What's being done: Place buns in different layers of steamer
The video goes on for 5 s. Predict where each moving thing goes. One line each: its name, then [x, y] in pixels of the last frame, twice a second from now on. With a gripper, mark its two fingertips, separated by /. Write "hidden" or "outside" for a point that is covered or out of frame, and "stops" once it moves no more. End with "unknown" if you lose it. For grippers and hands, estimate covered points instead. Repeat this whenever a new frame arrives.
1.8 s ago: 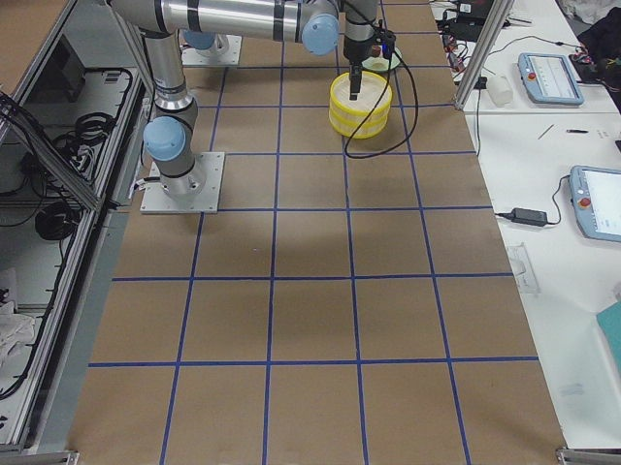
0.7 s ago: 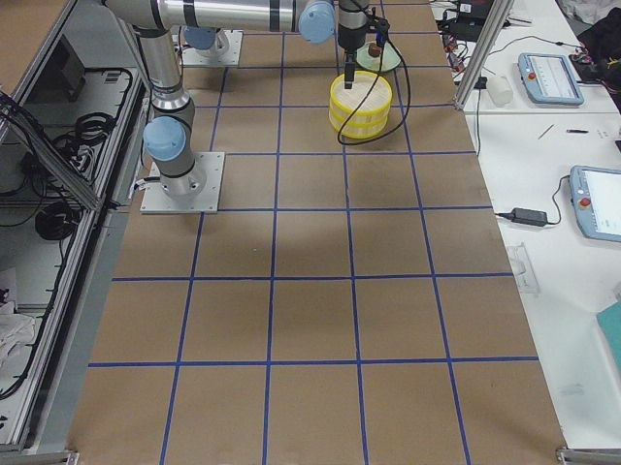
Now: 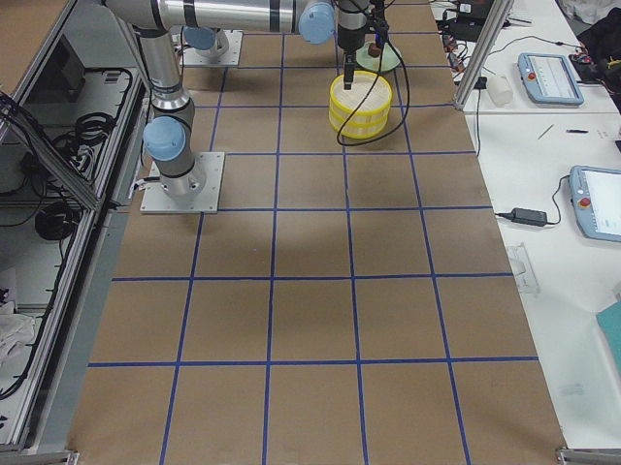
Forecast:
robot's left gripper: [386, 29]/[386, 40] [389, 49]/[388, 59] [388, 57]/[387, 65] [387, 59]/[386, 67] [386, 61]/[385, 67] [385, 61]/[384, 63] [382, 48]/[382, 49] [377, 32]/[377, 32] [375, 29]/[376, 30] [373, 47]/[373, 48] [373, 76]/[374, 76]
robot's right gripper: [349, 71]/[348, 89] [349, 71]/[347, 90] [348, 71]/[347, 89] [362, 77]/[361, 96] [370, 98]/[368, 116] [368, 105]/[365, 121] [364, 114]/[363, 121] [362, 115]/[362, 117] [364, 106]/[364, 108] [367, 119]/[367, 121] [365, 122]/[365, 124]

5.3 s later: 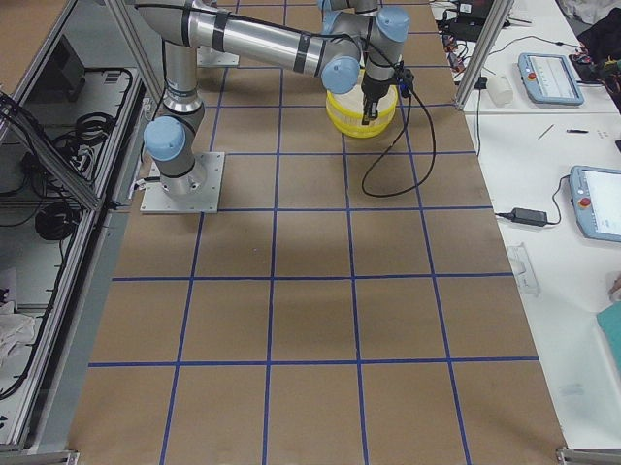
robot's left gripper: [370, 87]/[370, 88] [368, 85]/[372, 90] [377, 61]/[380, 71] [384, 35]/[381, 46] [381, 32]/[371, 44] [378, 37]/[366, 47] [384, 38]/[372, 49] [383, 45]/[372, 54] [380, 48]/[375, 53] [381, 43]/[379, 45] [381, 34]/[381, 36]
robot's right gripper: [365, 122]/[365, 124] [365, 123]/[365, 125] [365, 122]/[365, 125] [364, 123]/[364, 125] [364, 122]/[364, 124] [365, 119]/[365, 121] [369, 109]/[369, 111] [366, 109]/[366, 111] [362, 113]/[362, 114] stops

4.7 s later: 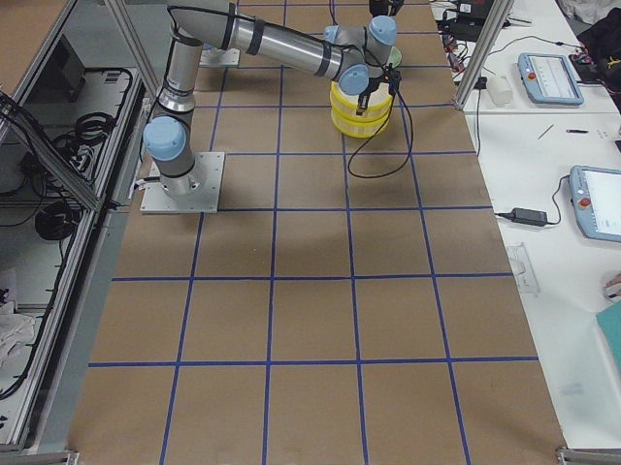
robot's left gripper: [381, 40]/[379, 42] [381, 33]/[381, 35] [382, 32]/[381, 33] [381, 35]/[381, 36] [374, 47]/[375, 48] [363, 65]/[364, 65] [362, 66]/[366, 67] [359, 60]/[373, 63] [366, 40]/[374, 48] [360, 10]/[362, 22] outside
robot's right gripper: [360, 112]/[360, 114] [361, 112]/[361, 114] [363, 111]/[363, 113] [362, 113]/[361, 115] [362, 114]/[362, 115] [362, 113]/[362, 117] [365, 109]/[364, 120] [371, 105]/[370, 121] [365, 101]/[365, 118] stops

